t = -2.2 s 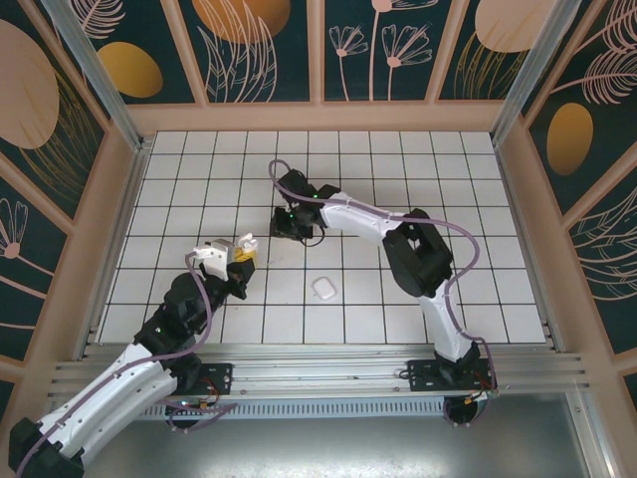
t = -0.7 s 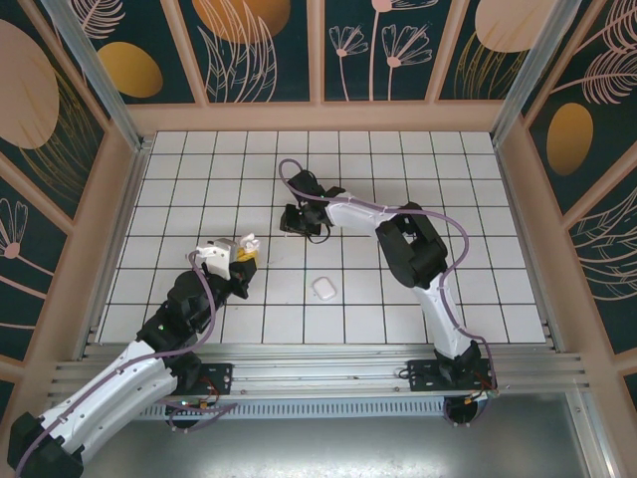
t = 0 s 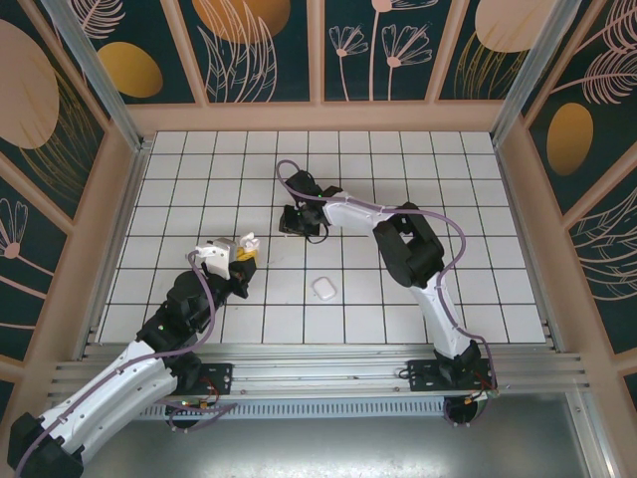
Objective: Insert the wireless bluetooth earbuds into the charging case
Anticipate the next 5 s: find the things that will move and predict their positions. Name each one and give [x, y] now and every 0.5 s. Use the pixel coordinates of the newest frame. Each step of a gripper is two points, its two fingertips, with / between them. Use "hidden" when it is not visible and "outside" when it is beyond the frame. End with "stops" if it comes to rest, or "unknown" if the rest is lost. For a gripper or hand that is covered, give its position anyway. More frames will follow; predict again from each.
small rounded pale pink charging case: [249, 243] [248, 243] [253, 244] [274, 240] [300, 225] [328, 208] [340, 198] stops
pale pink earbud: [289, 234] [289, 234] hidden hidden hidden [359, 185] [353, 188] [346, 192] [344, 195] [342, 197] hidden
robot's left gripper: [249, 250]/[253, 252] [248, 249]/[252, 251] [250, 251]/[254, 252] [273, 246]/[276, 249] [292, 224]/[295, 226] [331, 213]/[334, 216] [340, 206]/[343, 209] stops
robot's right gripper: [285, 229]/[293, 231] [285, 229]/[292, 230] [289, 217]/[295, 218] [307, 197]/[313, 198] [334, 182]/[340, 183] [361, 179]/[367, 180] [358, 185]/[364, 185] [348, 189]/[354, 189] [347, 192]/[353, 192] [344, 194]/[350, 194] [341, 196]/[350, 195]

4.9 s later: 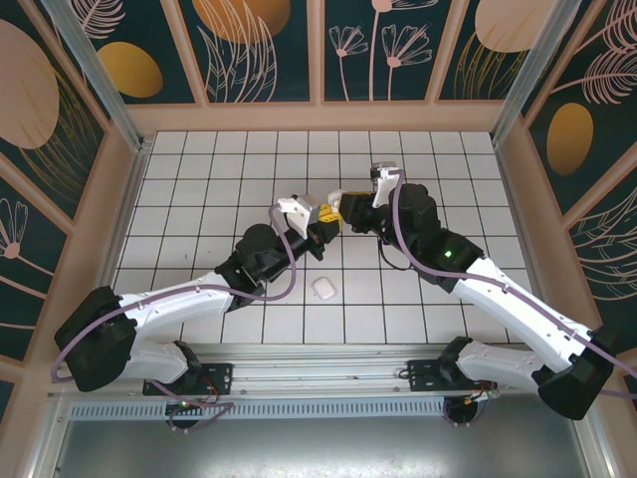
small rounded pale pink charging case: [337, 200] [337, 200] [341, 205] [347, 213] [352, 221] [357, 229] [359, 235] [358, 235] [351, 230] [343, 227] [342, 222]
pale pink earbud: hidden hidden hidden [349, 216] [353, 223] [357, 231] [359, 237] [359, 238] hidden hidden hidden
robot's left gripper: [337, 209]/[341, 212] [337, 209]/[341, 212] [340, 210]/[343, 213] [345, 218]/[348, 221] [351, 232]/[353, 236] [354, 236]/[357, 240] [355, 238]/[357, 242] [352, 237]/[355, 241] [350, 235]/[352, 239] [340, 229]/[342, 233] [338, 222]/[340, 226]
robot's right gripper: [342, 197]/[349, 196] [341, 196]/[350, 195] [341, 194]/[354, 192] [351, 184]/[363, 183] [341, 202]/[351, 201] [335, 207]/[344, 206] [334, 213]/[343, 212] [338, 217]/[346, 216] [348, 220]/[357, 219] [344, 221]/[352, 221] [348, 227]/[355, 227]

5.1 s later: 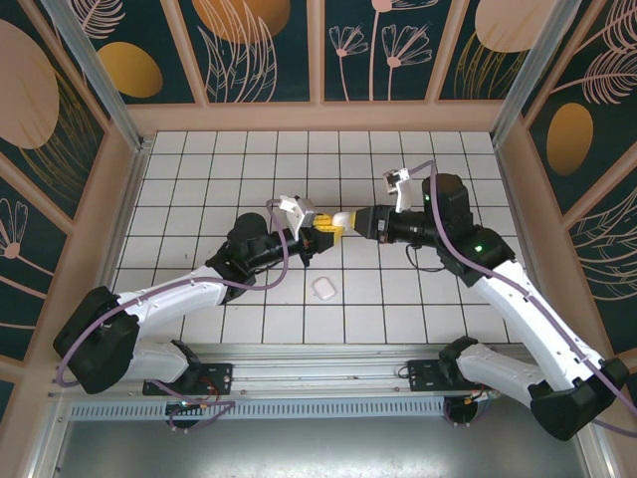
small rounded pale pink charging case: [341, 221] [308, 206] [275, 191] [249, 181] [249, 189] [250, 197] stops
robot's left gripper: [338, 224]/[341, 227] [335, 226]/[337, 230] [280, 185]/[282, 185] [250, 184]/[252, 182] [248, 204]/[254, 199] [231, 192]/[245, 186] [247, 216]/[262, 215] [246, 220]/[261, 220] [246, 225]/[261, 226] [250, 227]/[265, 229] [258, 223]/[270, 228]
robot's right gripper: [350, 219]/[357, 219] [343, 216]/[349, 216] [356, 220]/[366, 221] [354, 240]/[364, 243] [350, 250]/[360, 253] [343, 273]/[355, 274] [325, 292]/[343, 289] [318, 295]/[338, 288] [321, 297]/[338, 289] [319, 296]/[334, 287] [322, 274]/[335, 266]

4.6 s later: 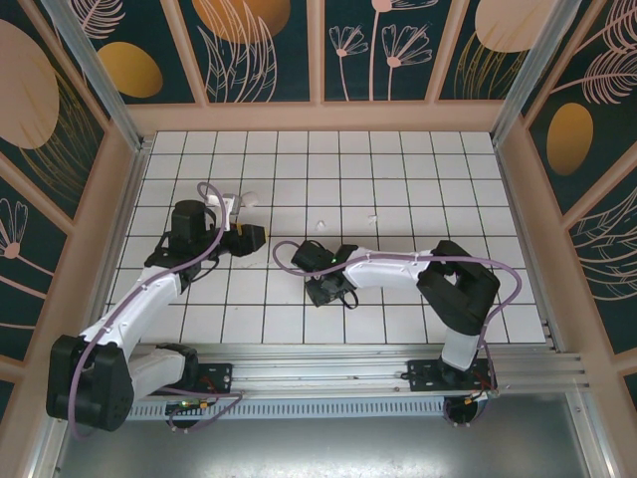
white rectangular charging case: hidden hidden [331, 246] [332, 247] [332, 246] [326, 232] [321, 222] [322, 225] [325, 228] [327, 225] [318, 221]
robot's left gripper: [252, 228]/[266, 231] [260, 221]/[271, 228] [302, 237]/[311, 247] [321, 242]/[328, 249] [331, 242]/[333, 244] [323, 230]/[324, 231] [313, 221]/[315, 224] [318, 228]/[319, 231] [321, 227]/[321, 230] [321, 227]/[322, 230] [313, 220]/[314, 223]
robot's right gripper: [320, 295]/[333, 287] [322, 265]/[335, 257] [332, 254]/[344, 242] [334, 253]/[344, 240] [334, 253]/[344, 240] [341, 229]/[363, 212] [336, 223]/[350, 213] [333, 227]/[343, 215] [331, 228]/[342, 216] [338, 213]/[351, 204] [348, 206]/[363, 200]

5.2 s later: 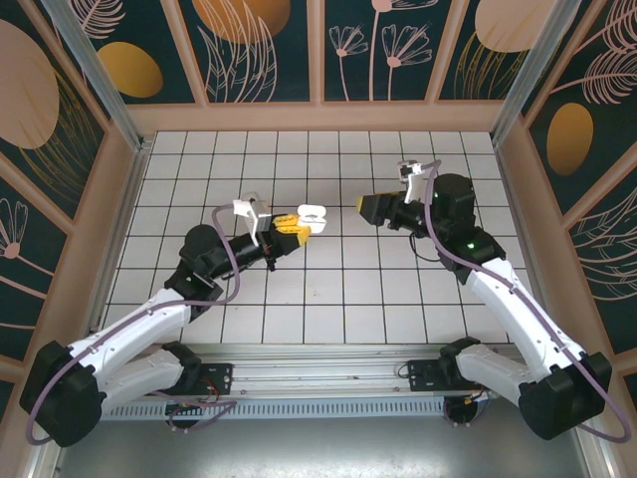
white rectangular charging case: [312, 219] [298, 224] [290, 232] [286, 235] [284, 238] [283, 240] [283, 242] [283, 242] [285, 243] [287, 241] [286, 230]
robot's left gripper: [305, 223]/[307, 225] [289, 228]/[291, 230] [282, 236]/[285, 239] [279, 240]/[281, 243] [278, 242]/[280, 245] [278, 244]/[280, 247] [278, 246]/[280, 249] [278, 246]/[280, 249] [280, 247]/[282, 250] [281, 246]/[283, 249] [283, 239]/[286, 241]
robot's right gripper: [358, 200]/[373, 198] [350, 217]/[365, 226] [314, 231]/[326, 237] [313, 226]/[324, 231] [313, 225]/[324, 229] [314, 223]/[324, 226] [314, 223]/[325, 226] [315, 222]/[324, 223] [318, 221]/[325, 222] [320, 192]/[328, 193] [306, 179]/[314, 179]

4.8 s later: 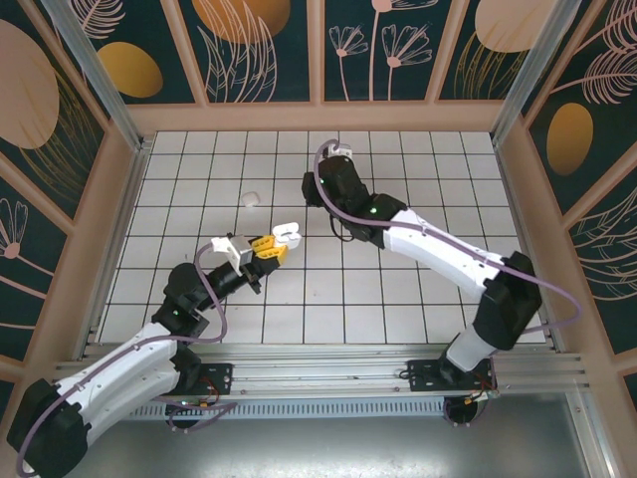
white rectangular charging case: [287, 236] [286, 221] [285, 206] [284, 199] [282, 196] [280, 195] [277, 194] [275, 194] [273, 193] [274, 195] [281, 200]
white earbud: hidden hidden [291, 192] [286, 194] hidden hidden hidden hidden [275, 196] [276, 198] [282, 203]
robot's left gripper: [281, 241]/[283, 244] [284, 223]/[287, 226] [284, 210]/[286, 212] [285, 205]/[287, 207] [282, 203]/[285, 205] [279, 201]/[282, 202] [277, 202]/[279, 203] [274, 202]/[277, 203] [273, 201]/[276, 203] [273, 204]/[275, 206] [277, 207]/[279, 209]
robot's right gripper: [310, 178]/[319, 179] [306, 183]/[315, 182] [301, 187]/[307, 186] [289, 191]/[296, 190] [285, 189]/[291, 190] [281, 191]/[286, 192] [278, 194]/[284, 196] [274, 196]/[282, 198] [275, 201]/[285, 203] [279, 202]/[289, 204] [291, 203]/[302, 203]

